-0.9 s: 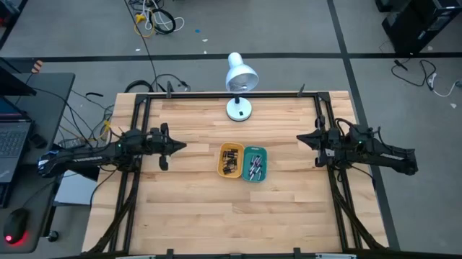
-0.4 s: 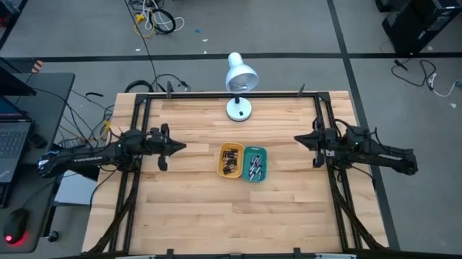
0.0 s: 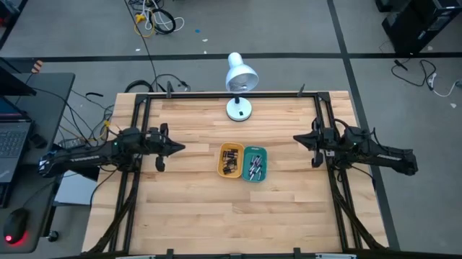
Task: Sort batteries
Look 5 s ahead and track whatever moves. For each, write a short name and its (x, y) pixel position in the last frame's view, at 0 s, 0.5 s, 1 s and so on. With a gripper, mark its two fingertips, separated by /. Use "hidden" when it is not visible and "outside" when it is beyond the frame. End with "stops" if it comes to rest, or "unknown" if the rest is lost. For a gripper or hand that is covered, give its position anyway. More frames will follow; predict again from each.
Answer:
robot's right gripper: (293, 138)/(293, 138) (293, 139)/(293, 139) (290, 141)/(290, 141) (289, 145)/(289, 145) (290, 139)/(290, 139) (290, 139)/(290, 139) (289, 144)/(289, 144) (288, 142)/(288, 142) (289, 151)/(289, 151) stops

